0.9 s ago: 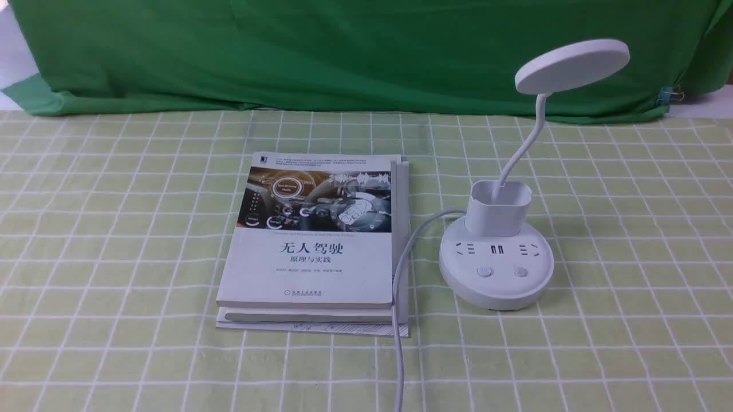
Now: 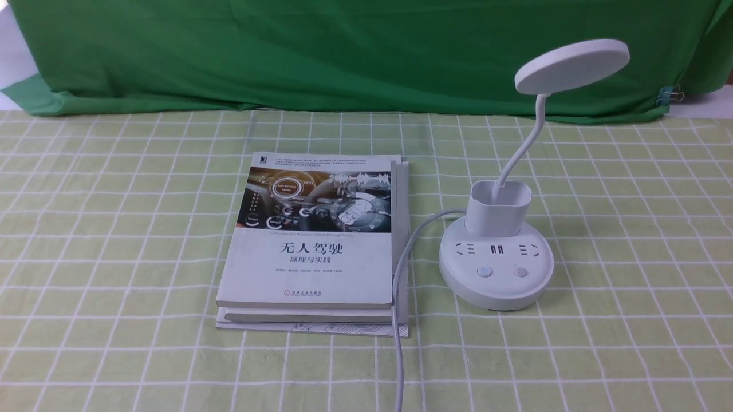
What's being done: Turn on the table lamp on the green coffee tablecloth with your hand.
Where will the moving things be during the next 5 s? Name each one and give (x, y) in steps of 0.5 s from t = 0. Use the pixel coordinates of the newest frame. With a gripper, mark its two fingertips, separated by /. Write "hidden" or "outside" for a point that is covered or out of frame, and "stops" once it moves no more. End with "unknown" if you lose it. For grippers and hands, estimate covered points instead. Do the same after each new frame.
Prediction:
black robot gripper: outside (704, 333)/(732, 355) (590, 292)/(618, 309) (508, 259)/(535, 273) (498, 250)/(526, 265) (489, 249)/(517, 264) (480, 250)/(508, 265) (556, 257)/(585, 291) (631, 264)/(661, 316) outside outside

